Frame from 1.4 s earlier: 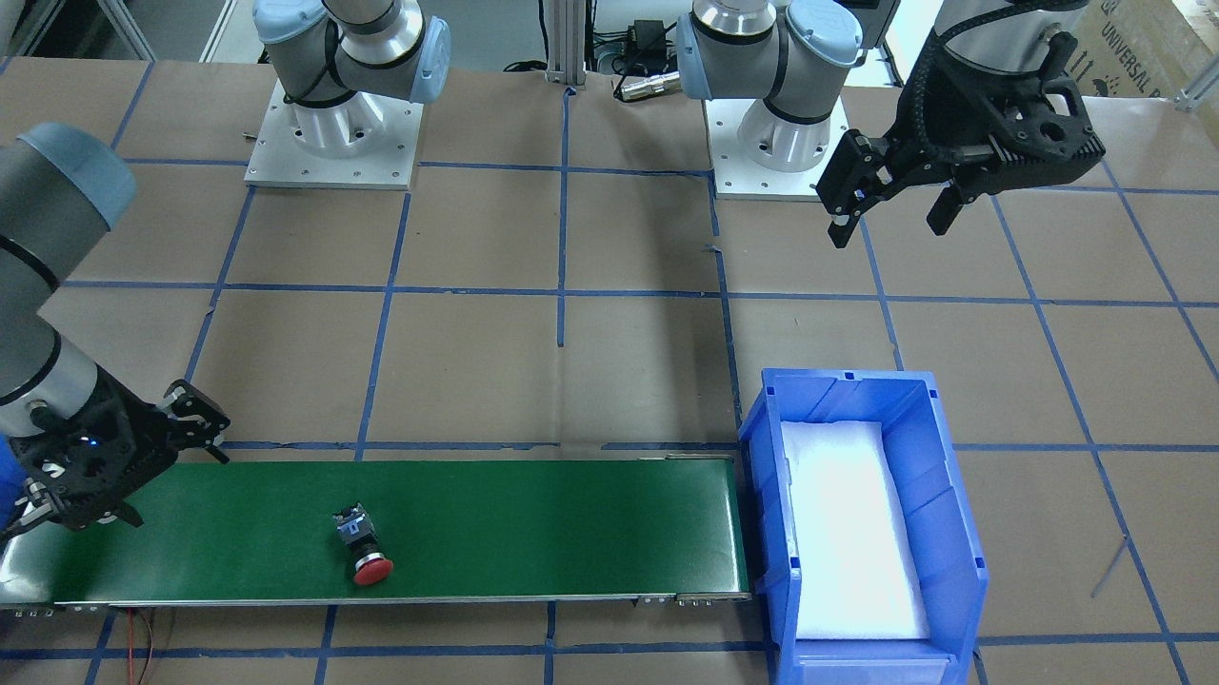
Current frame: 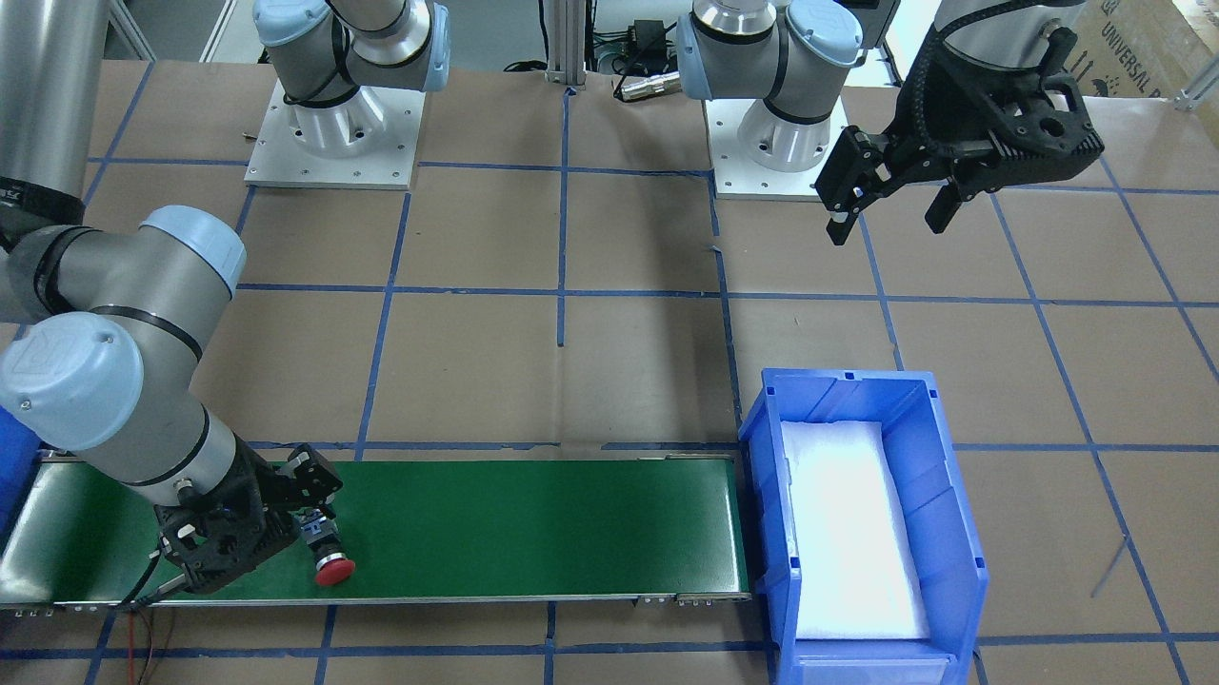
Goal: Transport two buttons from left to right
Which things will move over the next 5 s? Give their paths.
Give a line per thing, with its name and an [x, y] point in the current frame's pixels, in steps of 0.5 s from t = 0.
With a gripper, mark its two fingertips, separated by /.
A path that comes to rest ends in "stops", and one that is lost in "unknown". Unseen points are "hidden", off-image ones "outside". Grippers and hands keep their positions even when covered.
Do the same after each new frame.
red-capped black push button: [324, 546] [312, 545] [296, 544] [228, 544] hidden hidden hidden hidden hidden hidden hidden
robot's right gripper: [329, 515]/[253, 564] [336, 526]/[269, 569] [318, 541]/[291, 559] [248, 541]/[215, 559] [74, 529]/[33, 540] outside outside outside outside outside outside

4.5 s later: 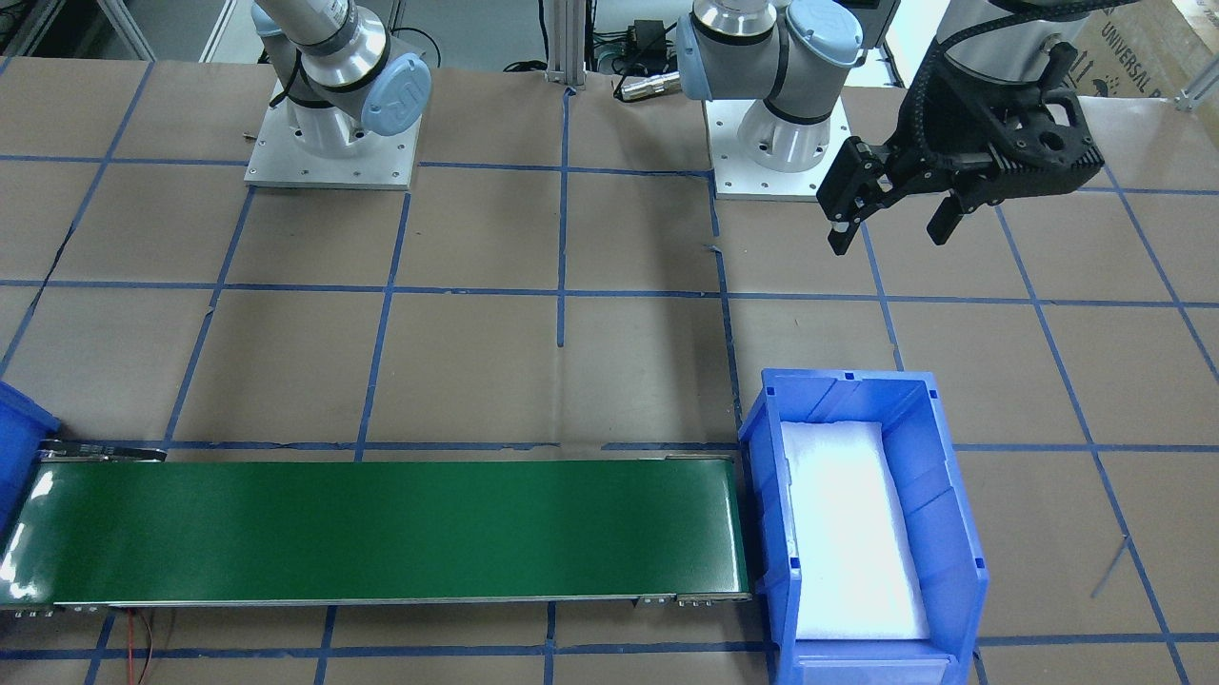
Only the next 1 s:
robot's right gripper: outside outside [42, 282]/outside

